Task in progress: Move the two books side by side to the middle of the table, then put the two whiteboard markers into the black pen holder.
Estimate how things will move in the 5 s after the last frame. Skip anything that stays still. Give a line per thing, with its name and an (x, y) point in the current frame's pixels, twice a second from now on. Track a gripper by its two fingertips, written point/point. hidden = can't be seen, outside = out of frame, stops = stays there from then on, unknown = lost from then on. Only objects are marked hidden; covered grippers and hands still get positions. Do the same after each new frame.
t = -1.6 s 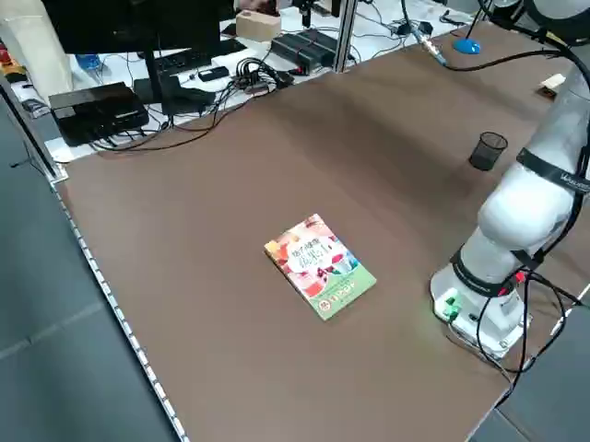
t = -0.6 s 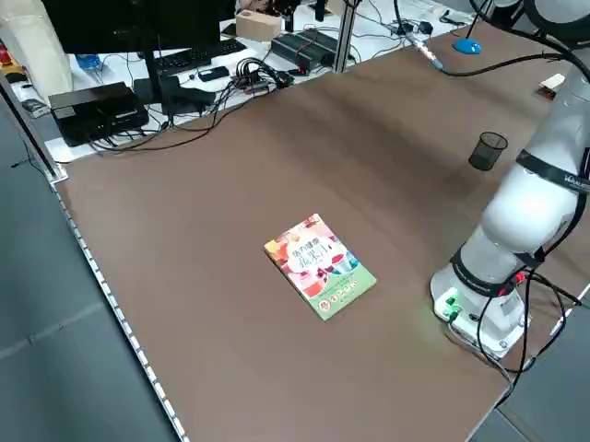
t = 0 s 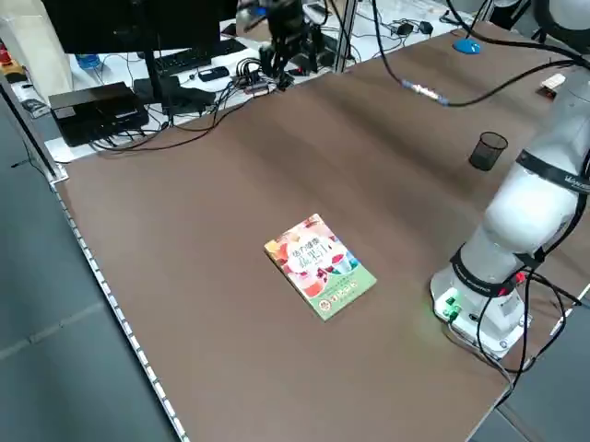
colorful green and pink book: (320, 266) (320, 266) (320, 266) (320, 266) (320, 266) (324, 267) (327, 263) (328, 241) (329, 219) (337, 191) (356, 154)
left gripper: (280, 87)/(313, 73) (268, 150)/(300, 132) (256, 213)/(288, 192) (262, 240)/(287, 220) (273, 258)/(289, 241) (278, 253)/(288, 242) (283, 244)/(289, 238) (289, 220)/(294, 215) (295, 197)/(300, 192) (307, 168)/(311, 164) (327, 131)/(332, 127)
right gripper: outside outside outside outside (559, 75)/(563, 45) (556, 74)/(561, 47) (554, 74)/(558, 50) (553, 76)/(556, 59) (552, 78)/(554, 68) stops

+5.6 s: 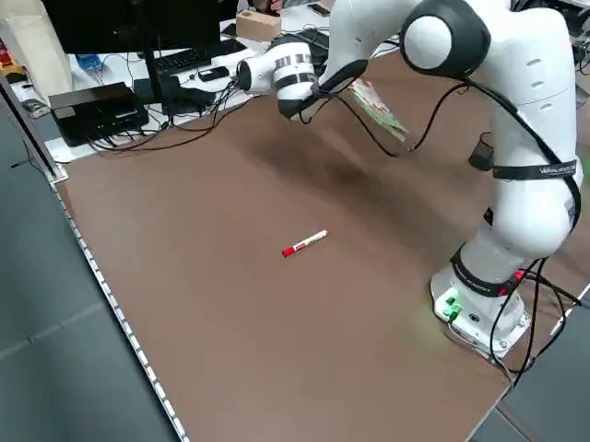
colorful green and pink book: (378, 109) (386, 113) (394, 118) (399, 121) (401, 124) (401, 126) (398, 127) stops
dark book with cream band: (564, 87) hidden hidden hidden hidden hidden hidden (438, 68) (434, 82) (429, 95) (426, 107)
left gripper: (351, 87)/(356, 83) (360, 93)/(365, 89) (369, 99)/(374, 95) (372, 105)/(378, 99) (371, 111)/(380, 102) (362, 111)/(378, 97) (341, 102)/(371, 78) (323, 91)/(363, 62) (313, 74)/(351, 53) (304, 58)/(339, 44) (297, 42)/(330, 34)
right gripper: (548, 69)/(549, 64) (528, 59)/(530, 54) (508, 49)/(511, 45) (487, 44)/(490, 39) (465, 41)/(468, 37) (447, 42)/(450, 38) (435, 50)/(437, 44) (425, 57)/(428, 52) (424, 68)/(427, 63) (424, 79)/(426, 73) (425, 84)/(428, 75)

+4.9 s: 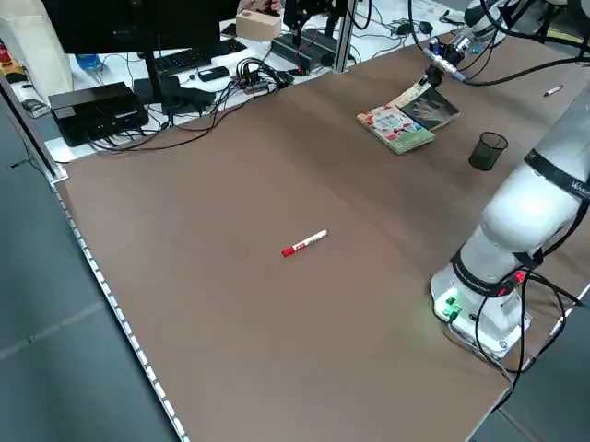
left gripper: (297, 45)/(329, 37) (299, 32)/(331, 25) (302, 22)/(334, 15) stops
right gripper: (423, 87)/(426, 82) (433, 71)/(434, 48) (447, 57)/(447, 25) (480, 59)/(476, 47) (511, 61)/(502, 55) (535, 63)/(524, 55) (543, 68)/(535, 59) (550, 73)/(545, 63) (550, 81)/(551, 71) (550, 87)/(554, 79) (552, 88)/(555, 82)

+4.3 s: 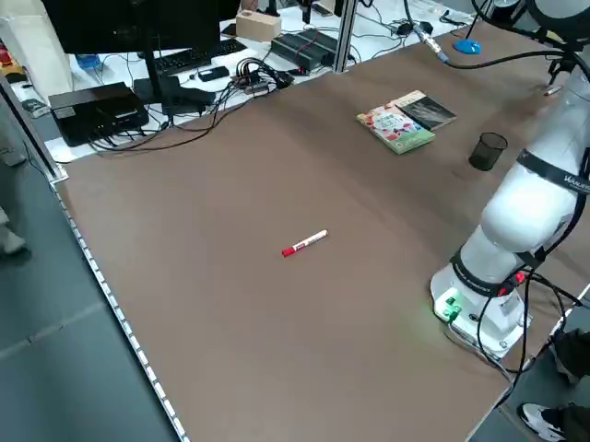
white marker with red cap: (553, 90) (552, 90) (551, 89) (546, 88) (528, 84) (510, 77) (492, 70) (485, 71) (493, 82) (495, 102) (498, 114)
left gripper: (306, 24)/(337, 16) (306, 24)/(337, 16) (306, 24)/(337, 16) (301, 30)/(332, 22) (273, 60)/(305, 52) (271, 112)/(290, 103) (270, 165)/(275, 155) (274, 202)/(272, 191) (287, 217)/(285, 204) (293, 222)/(289, 210) (297, 232)/(293, 220)
right gripper: (549, 87)/(553, 77) (551, 88)/(554, 80) (553, 89)/(555, 83) (550, 90)/(552, 85) (532, 87)/(532, 82) (516, 79)/(515, 75) (499, 72)/(497, 67) (494, 70)/(491, 65) (505, 76)/(502, 72) (507, 96)/(504, 92) (508, 109)/(505, 104)

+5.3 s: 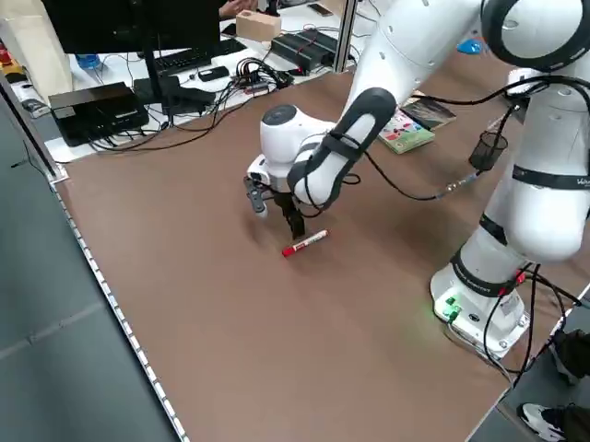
white marker with red cap: (304, 243) (303, 241) (302, 240) (300, 227) (300, 172) (325, 121) (367, 94) (391, 77) (400, 59) (409, 41) (425, 45)
white marker with red cap: (500, 120) (501, 125) (502, 131) (501, 137) (495, 146) stops
left gripper: (300, 239)/(295, 227) (301, 240)/(297, 230) (302, 241)/(299, 233) (302, 231)/(300, 225) (298, 177)/(297, 171) (322, 125)/(323, 119) (363, 96)/(366, 90) (388, 79)/(390, 74) (396, 61)/(399, 56) (405, 43)/(408, 38) (421, 47)/(424, 41)
right gripper: (509, 115)/(506, 110) (510, 121)/(507, 117) (510, 128)/(507, 123) (511, 134)/(506, 126) (515, 141)/(496, 119) (520, 108)/(500, 91) (511, 62)/(496, 45) outside outside outside outside

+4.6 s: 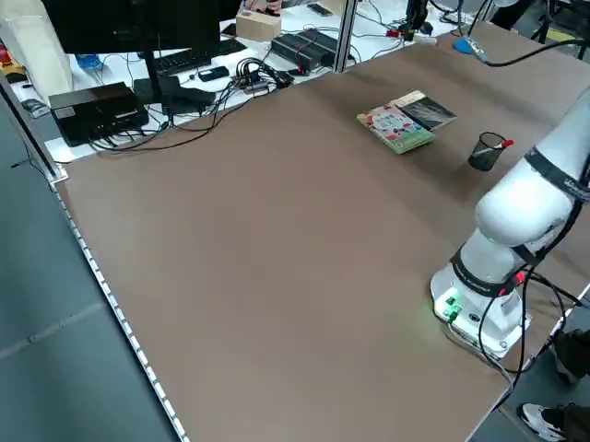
white marker with red cap: (411, 37) (429, 47) (446, 58) (463, 71) (479, 96) (494, 122) (494, 129) (484, 124) (482, 122) (486, 123) (490, 124)
left gripper: (407, 40)/(409, 34) (424, 48)/(427, 43) (442, 57)/(445, 52) (460, 70)/(462, 65) (476, 95)/(479, 90) (493, 121)/(496, 115) (494, 128)/(496, 122) (485, 123)/(486, 117) (483, 121)/(484, 116) (487, 123)/(488, 117) (491, 124)/(492, 119)

